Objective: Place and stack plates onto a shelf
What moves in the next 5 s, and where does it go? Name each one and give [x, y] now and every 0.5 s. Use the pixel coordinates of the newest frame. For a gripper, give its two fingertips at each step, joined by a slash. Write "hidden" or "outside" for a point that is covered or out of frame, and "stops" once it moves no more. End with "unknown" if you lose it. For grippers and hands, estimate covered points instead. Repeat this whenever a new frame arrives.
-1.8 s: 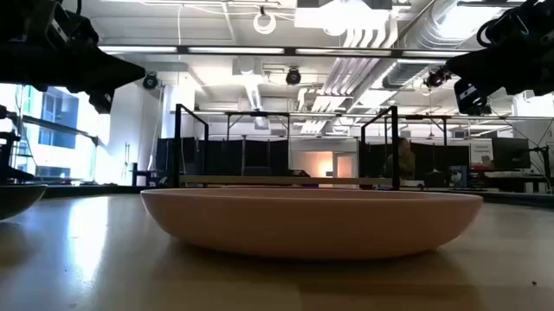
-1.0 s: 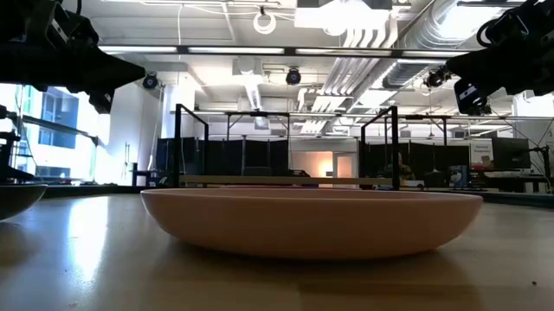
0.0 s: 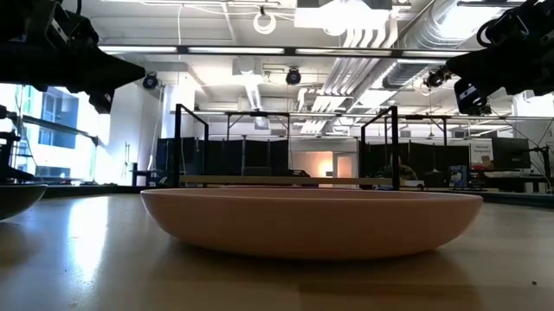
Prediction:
robot's right gripper: [448, 67]/[448, 67] [448, 67]/[448, 67] [448, 67]/[448, 67] [448, 67]/[448, 67] [448, 67]/[448, 67] [448, 67]/[448, 67] [451, 9]/[451, 9] outside outside outside outside

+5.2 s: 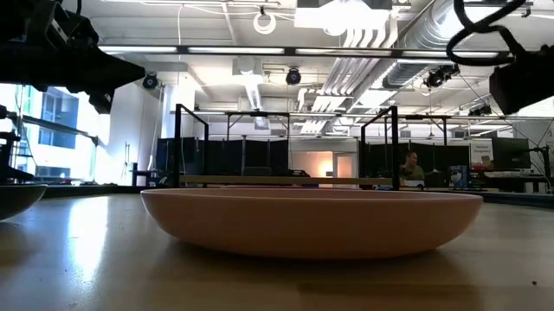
white plate: hidden hidden hidden hidden hidden [492, 31] [336, 72] [289, 126] [306, 155] [313, 171] [313, 171]
robot's right gripper: outside outside outside outside outside [476, 59]/[476, 59] [307, 59]/[307, 59] [325, 129]/[325, 129] [335, 139]/[335, 139] [338, 138]/[344, 139] [298, 103]/[309, 108]

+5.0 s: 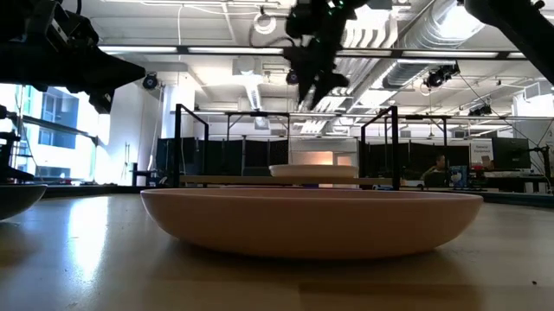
white plate: [313, 171] [313, 171] [313, 171] [316, 171] [335, 168] [339, 171] stops
robot's left gripper: [146, 74]/[146, 74] [146, 74]/[146, 74] [146, 74]/[146, 74] [146, 74]/[146, 74] [146, 74]/[146, 74] [146, 74]/[146, 74] [146, 74]/[146, 74] [146, 73]/[146, 73] [146, 73]/[146, 72] [146, 73]/[146, 73] [148, 41]/[148, 41]
robot's right gripper: [298, 103]/[309, 108] [265, 117]/[265, 117] [260, 157]/[260, 157] [269, 164]/[269, 164] [293, 167]/[293, 167] [287, 155]/[287, 155] [291, 98]/[291, 98] outside [366, 35]/[366, 35] [375, 27]/[375, 27] [372, 19]/[372, 19]

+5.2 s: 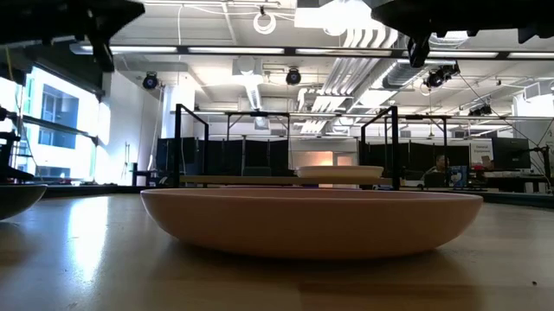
dark green plate: [10, 200] [10, 200] [10, 200] [10, 200] [10, 200] [11, 199] [16, 183] [28, 141] [175, 66] [269, 125] [258, 152]
robot's left gripper: [147, 7]/[147, 5] outside [149, 17]/outside [17, 122]/outside [1, 175]/outside outside outside outside [249, 56]/[249, 56] [234, 123]/[234, 123] [229, 142]/[229, 142]
robot's right gripper: [371, 14]/[371, 14] [371, 14]/[371, 14] [371, 14]/[371, 14] [371, 21]/[371, 21] [371, 27]/[371, 27] [372, 32]/[372, 32] [372, 33]/[372, 33] stops

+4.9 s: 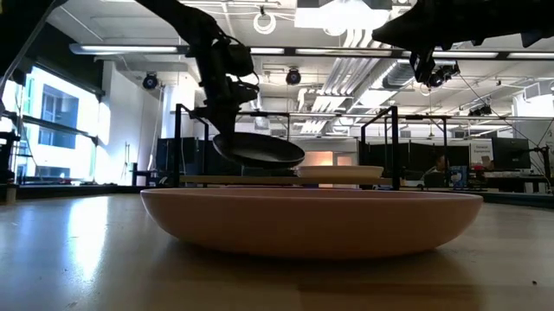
dark green plate: [259, 151] [253, 155] [249, 158] [246, 164] [245, 166] [244, 168] [244, 168] [244, 168] [241, 168] stops
wooden shelf with black frame: [287, 166] [287, 166] [286, 166] [284, 166] [283, 166] [283, 166] [283, 166] [283, 166] [279, 166] stops
robot's left gripper: [230, 140]/[230, 140] [224, 143]/[225, 143] [223, 143]/[224, 143] [221, 143]/[227, 142] [250, 90]/[254, 87] [231, 6]/[231, 6] outside outside outside outside [189, 7]/[189, 7]
robot's right gripper: [372, 36]/[372, 36] [373, 37]/[373, 37] [373, 38]/[373, 38] [373, 37]/[373, 37] [369, 16]/[369, 16] [396, 60]/[396, 60] [404, 152]/[404, 152] [389, 175]/[389, 175] [379, 170]/[379, 170] [394, 148]/[394, 148] [376, 49]/[376, 49]

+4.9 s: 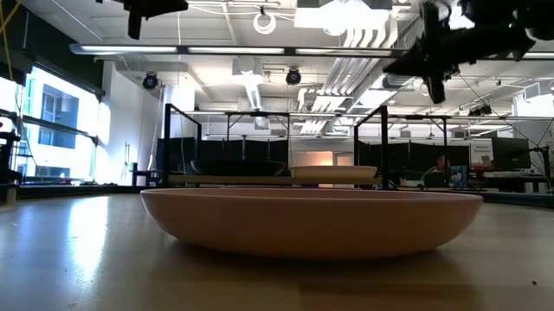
purple plate: [290, 194] [290, 194] [290, 194] [290, 194] [290, 194] [290, 194] [284, 175] [269, 97] [248, 121] [239, 154] [238, 158]
pink plate: [312, 223] [312, 223] [312, 223] [312, 223] [312, 223] [312, 223] [344, 247] stops
robot's left gripper: [189, 7]/[189, 7] outside outside outside outside outside outside outside stops
robot's right gripper: [382, 71]/[382, 71] [369, 3]/[369, 3] [345, 3]/[345, 3] [361, 134]/[375, 147] [346, 171]/[375, 186] [349, 199]/[364, 206] [344, 168]/[344, 168] [322, 114]/[322, 114] [289, 122]/[289, 122] [278, 152]/[278, 152] [275, 152]/[275, 152]

